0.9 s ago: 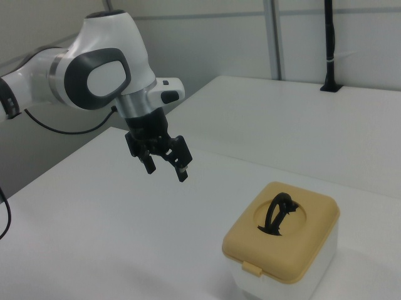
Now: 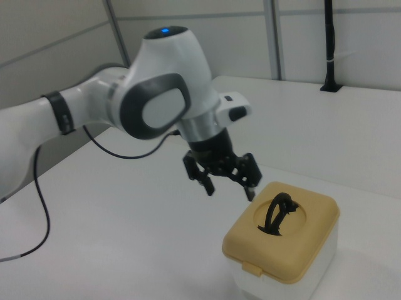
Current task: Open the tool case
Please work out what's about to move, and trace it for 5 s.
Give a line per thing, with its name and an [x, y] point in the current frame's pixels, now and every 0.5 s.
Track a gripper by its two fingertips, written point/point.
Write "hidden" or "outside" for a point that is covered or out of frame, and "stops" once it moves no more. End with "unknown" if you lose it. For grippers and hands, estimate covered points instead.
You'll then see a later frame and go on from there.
tan case lid with black handle: [281, 230] [281, 230] [282, 230] [283, 230] [275, 228] [238, 213] [201, 198] [172, 191] [175, 210] [179, 219] [184, 221]
gripper: [251, 198]/[214, 194] [282, 215]/[246, 207] [288, 218]/[260, 208] [289, 208]/[279, 205] [285, 206]/[280, 205] [262, 179]/[257, 178] [218, 162]/[214, 161] [169, 170]/[166, 169] [172, 189]/[169, 188] [179, 203]/[176, 202] [183, 202]/[178, 200]

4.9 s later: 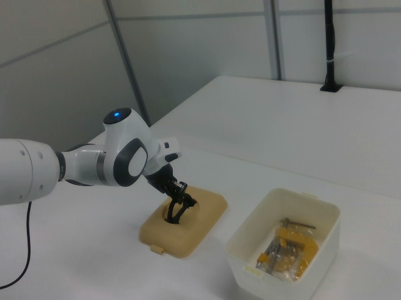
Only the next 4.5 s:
gripper: [181, 202]/[179, 201] [196, 187]/[181, 182] [188, 171]/[165, 163] [178, 167]/[154, 158] [181, 176]/[155, 167] [181, 181]/[154, 169] stops

